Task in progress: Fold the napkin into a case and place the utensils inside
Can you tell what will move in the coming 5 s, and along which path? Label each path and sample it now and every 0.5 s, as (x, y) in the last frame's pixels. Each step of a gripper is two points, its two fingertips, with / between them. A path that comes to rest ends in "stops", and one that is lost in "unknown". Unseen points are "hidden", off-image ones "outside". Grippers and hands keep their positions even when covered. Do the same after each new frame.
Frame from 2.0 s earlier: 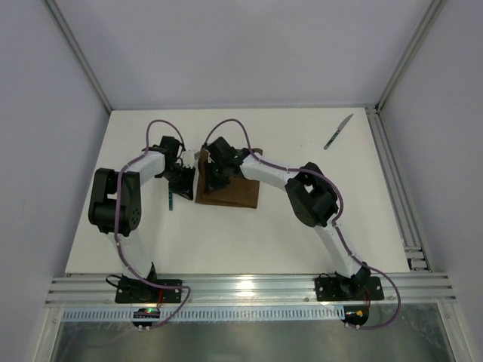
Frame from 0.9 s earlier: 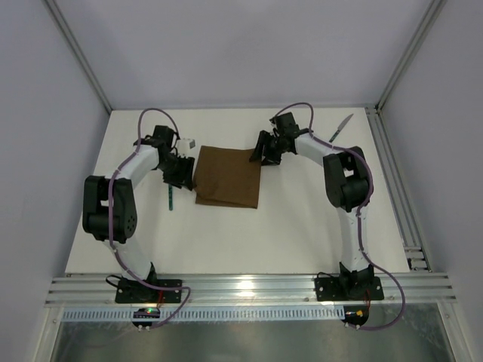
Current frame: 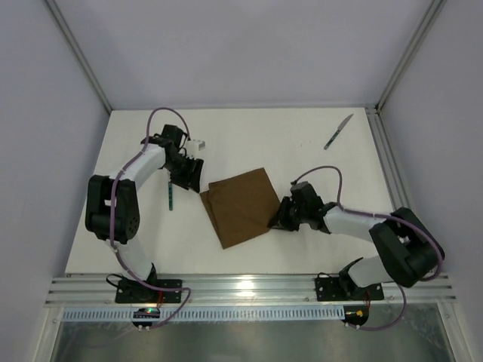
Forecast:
robot's left gripper: (190, 189)/(199, 192) (197, 206)/(204, 208) (211, 185)/(212, 186) (212, 170)/(221, 176) (219, 170)/(228, 177) (225, 175)/(225, 175) (223, 177)/(223, 177) (214, 186)/(214, 186) (214, 186)/(214, 186) (214, 189)/(214, 189) (207, 194)/(207, 194)
robot's right gripper: (270, 225)/(272, 226) (275, 197)/(287, 200) (276, 190)/(283, 192) (280, 185)/(288, 187) (281, 184)/(285, 185) (282, 185)/(282, 185) (279, 170)/(286, 171) (261, 173)/(270, 173) (259, 176)/(264, 176) (259, 179)/(259, 179) (258, 181)/(259, 181)

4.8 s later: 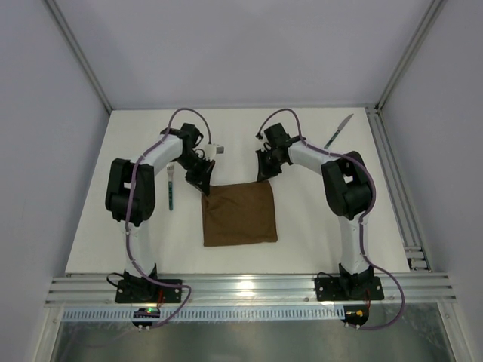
brown cloth napkin: (239, 214) (238, 214) (237, 213) (237, 213) (234, 211) (234, 206) (237, 199) (239, 193) stops
robot's left gripper: (209, 195)/(209, 195) (204, 194)/(205, 194) (197, 185)/(203, 188) (196, 192)/(203, 194) (192, 190)/(200, 193) (185, 189)/(191, 190) (190, 189)/(196, 189) (192, 191)/(198, 191) (194, 192)/(199, 192) (198, 192)/(198, 192) (198, 192)/(198, 192)
robot's right gripper: (259, 181)/(259, 181) (258, 180)/(258, 180) (263, 167)/(273, 166) (264, 216)/(278, 215) (269, 226)/(271, 226) (273, 181)/(277, 181) (243, 190)/(249, 187) (226, 218)/(230, 215) (225, 218)/(230, 215) (230, 220)/(230, 220) (232, 226)/(232, 226)

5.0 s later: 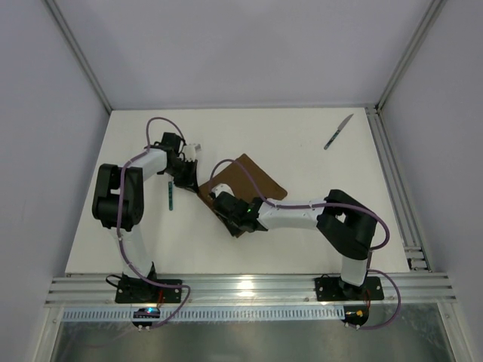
brown cloth napkin: (242, 195) (242, 195) (241, 195) (240, 196) (237, 201) (254, 204) (259, 205) stops
robot's left gripper: (199, 192)/(199, 192) (198, 192)/(199, 192) (183, 181)/(199, 184) (193, 189)/(204, 191) (199, 189)/(199, 189) (222, 183)/(222, 183) (226, 177)/(231, 182) stops
robot's right gripper: (232, 227)/(232, 227) (229, 230)/(233, 226) (253, 174)/(267, 172) (276, 199)/(286, 199) (270, 220)/(280, 220) (279, 169)/(282, 169) (282, 179)/(288, 179) (281, 180)/(288, 179) (283, 179)/(285, 179) (282, 178)/(283, 178) (282, 173)/(282, 173)

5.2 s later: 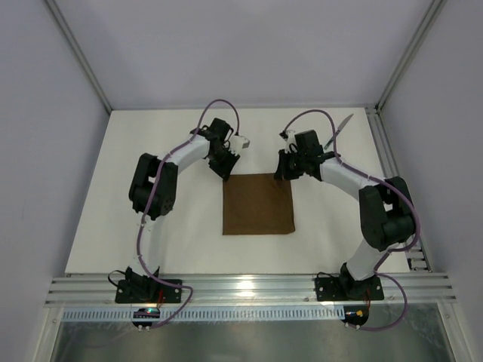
robot's left gripper: (226, 178)/(228, 180) (224, 177)/(226, 179) (224, 178)/(227, 180) (224, 178)/(227, 180) (216, 175)/(218, 176) (220, 178)/(221, 178) (219, 178)/(220, 178) (226, 177)/(226, 178) (228, 185)/(228, 186) (226, 185)/(229, 187) (232, 194)/(237, 207)
robot's right gripper: (275, 178)/(275, 178) (245, 211)/(245, 211) (236, 224)/(236, 224) (229, 226)/(229, 226) (230, 230)/(230, 230) (230, 232)/(230, 232) (229, 231)/(229, 231) (225, 228)/(234, 223) (260, 233)/(261, 233) (273, 233)/(273, 233) (276, 215)/(282, 215)

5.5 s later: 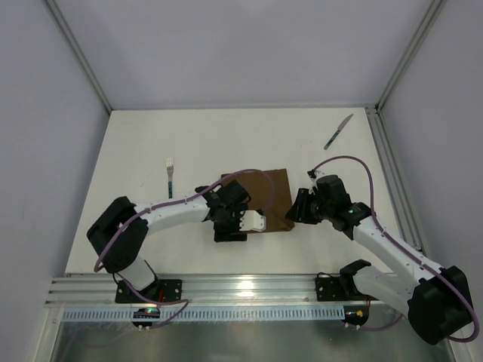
brown cloth napkin: (257, 201) (258, 200) (259, 199) (259, 199) (259, 200) (257, 202) (253, 206) (250, 209) (247, 211) stops
robot's left gripper: (229, 223)/(227, 241) (228, 228)/(228, 232) (232, 222)/(232, 222) (231, 217)/(231, 217) (231, 218)/(231, 218) (232, 217)/(232, 217) (230, 216)/(230, 216) (221, 219)/(223, 232) (209, 197)/(214, 218) (209, 209)/(209, 235) (215, 210)/(214, 237)
robot's right gripper: (286, 216)/(293, 217) (286, 215)/(292, 216) (290, 199)/(301, 189) (261, 233)/(269, 214) (258, 235)/(267, 215) (255, 230)/(263, 212) (258, 220)/(259, 219) (248, 228)/(248, 228) (245, 231)/(245, 231) stops

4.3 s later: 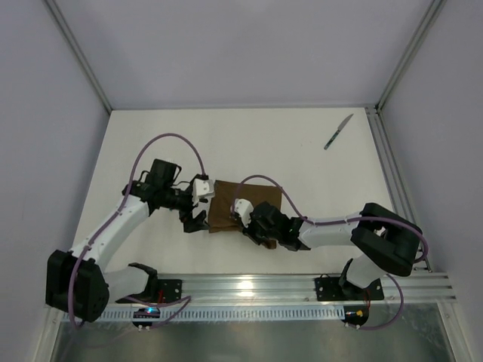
brown cloth napkin: (245, 211) (245, 211) (245, 211) (246, 210) (246, 210) (245, 210) (231, 216) (205, 236) (204, 239) (222, 224) (234, 213)
robot's left gripper: (208, 203)/(211, 227) (212, 211)/(211, 238) (218, 217)/(217, 232) (218, 219)/(218, 219) (216, 222)/(216, 222) (215, 220)/(215, 220) (210, 214)/(210, 214) (184, 208)/(184, 208) (177, 207)/(177, 207) (223, 181)/(223, 181) (235, 175)/(236, 176)
robot's right gripper: (243, 232)/(243, 232) (242, 233)/(242, 233) (242, 233)/(242, 233) (242, 237)/(247, 229) (256, 245)/(263, 235) (258, 246)/(264, 240) (257, 242)/(257, 242) (228, 252)/(228, 252) (220, 255)/(220, 255) (258, 218)/(258, 218) (270, 210)/(270, 210)

